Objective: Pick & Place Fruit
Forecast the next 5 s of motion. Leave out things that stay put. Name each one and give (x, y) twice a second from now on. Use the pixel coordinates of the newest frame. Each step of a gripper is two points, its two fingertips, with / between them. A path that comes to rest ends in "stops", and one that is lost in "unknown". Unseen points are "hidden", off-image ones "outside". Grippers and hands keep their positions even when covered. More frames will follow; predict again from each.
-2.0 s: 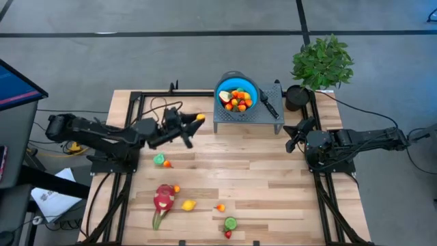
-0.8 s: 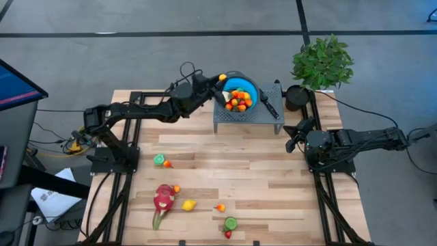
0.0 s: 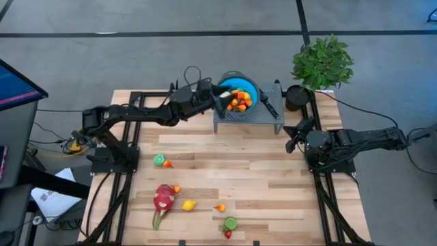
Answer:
green lime half: (159, 160) (159, 160) (159, 160) (159, 160) hidden hidden (159, 160) (159, 160) (161, 160) (171, 162) (187, 165)
orange-red cherry with stem: (167, 164) (167, 164) (167, 164) (167, 164) (167, 164) hidden (167, 164) (166, 164) (166, 164) (173, 167) (180, 172)
robot's left gripper: (232, 87)/(237, 94) (227, 124)/(227, 131) (213, 139)/(212, 143) (212, 148)/(212, 151) (209, 153)/(209, 153) (212, 154)/(212, 154) (182, 160)/(182, 160) (160, 153)/(160, 153) (151, 154)/(151, 154) (164, 158)/(164, 158) (184, 160)/(184, 160)

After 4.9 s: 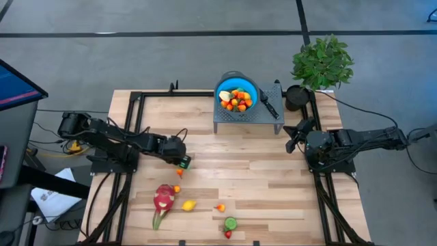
green lime half: (184, 163) (192, 168) stops
robot's left gripper: (181, 160)/(181, 160) (198, 164)/(198, 164) (206, 150)/(206, 150) (193, 115)/(193, 115) (193, 107)/(193, 107) (197, 111)/(197, 111) (210, 147)/(210, 147) (209, 148)/(210, 148) (210, 138)/(214, 143) (212, 145)/(215, 160) (203, 155)/(206, 168)

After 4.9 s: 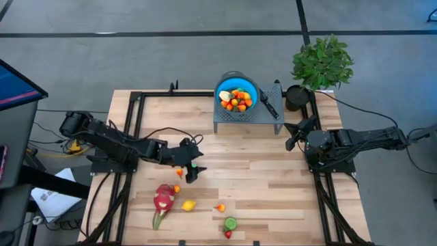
green lime half: (194, 169) (194, 169) (194, 169) (194, 168) (195, 166) (195, 165) (195, 167) (195, 170) (197, 171) (206, 166) (219, 147)
robot's left gripper: (204, 155)/(207, 168) (192, 157)/(197, 169) (188, 161)/(193, 171) (192, 161)/(196, 171) (193, 162)/(198, 172) (194, 164)/(197, 170) (195, 165)/(197, 171) (196, 169)/(197, 172) (198, 169)/(200, 172) (209, 162)/(210, 165) (224, 142)/(224, 145)

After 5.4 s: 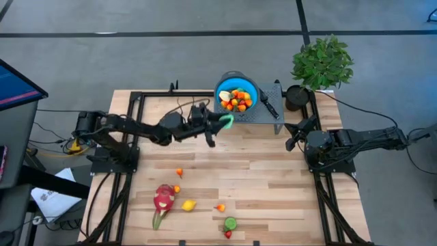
green lime half: (226, 122) (227, 106) (229, 90) (230, 84) (231, 86) stops
robot's left gripper: (229, 115)/(231, 119) (230, 92)/(232, 96) (234, 79)/(238, 83) (230, 76)/(235, 81) (236, 85)/(241, 91) (241, 103)/(243, 106) (243, 131)/(244, 133) (240, 149)/(240, 149) (239, 140)/(239, 140) (234, 134)/(234, 135) (233, 135)/(233, 135)

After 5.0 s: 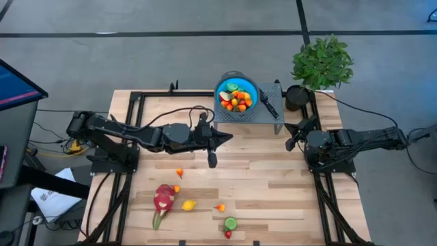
robot's left gripper: (233, 135)/(233, 135) (233, 135)/(233, 135) (233, 136)/(233, 136) (233, 135)/(233, 135) (233, 135)/(233, 135) (233, 135)/(233, 135) (228, 129)/(228, 129) (227, 131)/(227, 132) (214, 152)/(214, 152) (192, 165)/(192, 165) (182, 162)/(182, 162)

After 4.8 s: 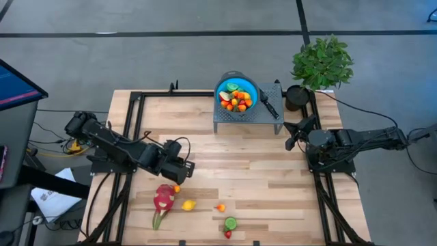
robot's left gripper: (182, 162)/(182, 162) (171, 167)/(175, 167) (164, 168)/(178, 169) (173, 170)/(185, 171) (174, 169)/(185, 170) (175, 169)/(184, 169) (176, 170)/(181, 170) (178, 170)/(182, 170) (184, 159)/(187, 159) (194, 128)/(197, 129) (205, 107)/(208, 109)

